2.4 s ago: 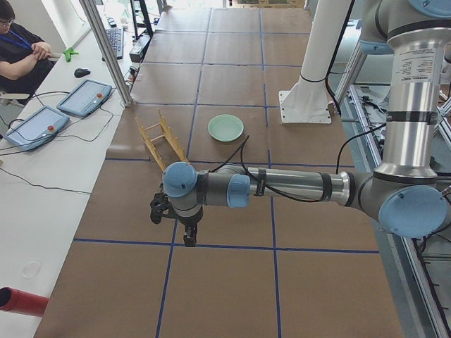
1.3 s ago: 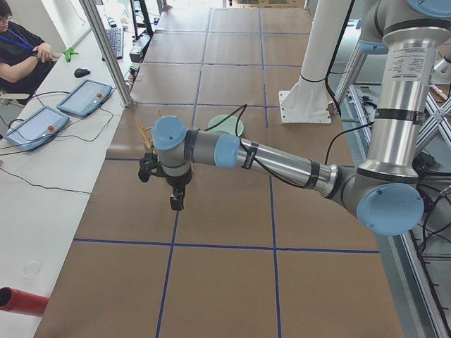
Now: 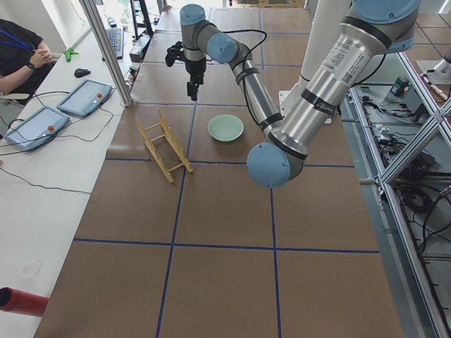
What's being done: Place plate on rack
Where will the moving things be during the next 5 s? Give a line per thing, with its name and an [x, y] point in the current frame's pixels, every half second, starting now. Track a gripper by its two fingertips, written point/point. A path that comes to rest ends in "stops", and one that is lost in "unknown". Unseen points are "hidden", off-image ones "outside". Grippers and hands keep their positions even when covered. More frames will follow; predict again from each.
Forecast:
light green plate: [225, 127] [225, 127] [225, 127] [225, 127] [225, 127] [225, 127] [225, 127] [225, 127] [224, 126] [218, 116] [212, 107]
robot's left gripper: [194, 101]/[200, 86] [216, 95]/[220, 80] [230, 98]/[231, 85] [231, 106]/[232, 94] [232, 113]/[233, 102] [233, 120]/[233, 109] [231, 122]/[231, 112] [231, 122]/[231, 114] [230, 118]/[230, 117] [227, 109]/[227, 108] [211, 92]/[211, 92]

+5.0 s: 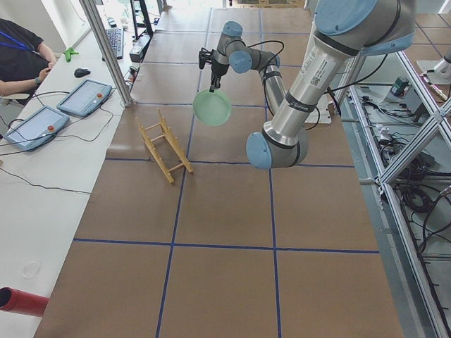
light green plate: [212, 107] [202, 95] [191, 82] [180, 80] [169, 84] [155, 92] [142, 99] [140, 101] [142, 104] [145, 107] [147, 112]
robot's left gripper: [212, 93]/[211, 92] [194, 73]/[194, 73] [185, 59]/[185, 58] [184, 57]/[184, 57] [171, 65]/[171, 64] [149, 71]/[149, 70] [140, 80]/[140, 79] [137, 83]/[137, 83] [140, 85]/[140, 85] [143, 88]/[143, 88] [145, 94]/[145, 93]

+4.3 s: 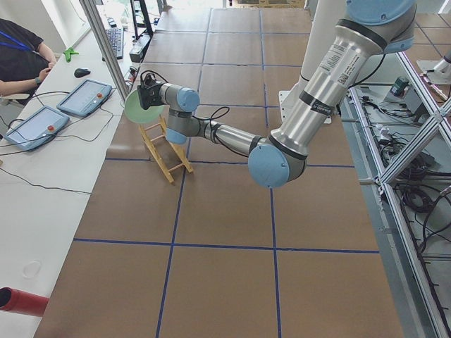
light green plate: [144, 106] [146, 110] [149, 115] stops
robot's left gripper: [143, 87]/[142, 87] [144, 91]/[144, 90] [146, 98]/[146, 97] [148, 106]/[146, 98] [149, 113]/[145, 93] [140, 118]/[140, 97] [144, 144]/[149, 123] [144, 172]/[155, 154] [139, 202]/[152, 184] [157, 237]/[168, 215] [191, 264]/[199, 239]

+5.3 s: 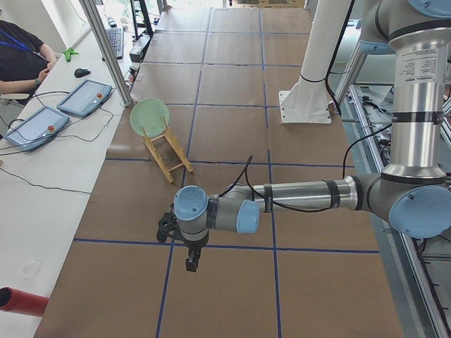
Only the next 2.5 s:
robot's left gripper: [197, 262]/[203, 236] [199, 247]/[204, 222] [198, 246]/[204, 221] [201, 243]/[206, 218] stops

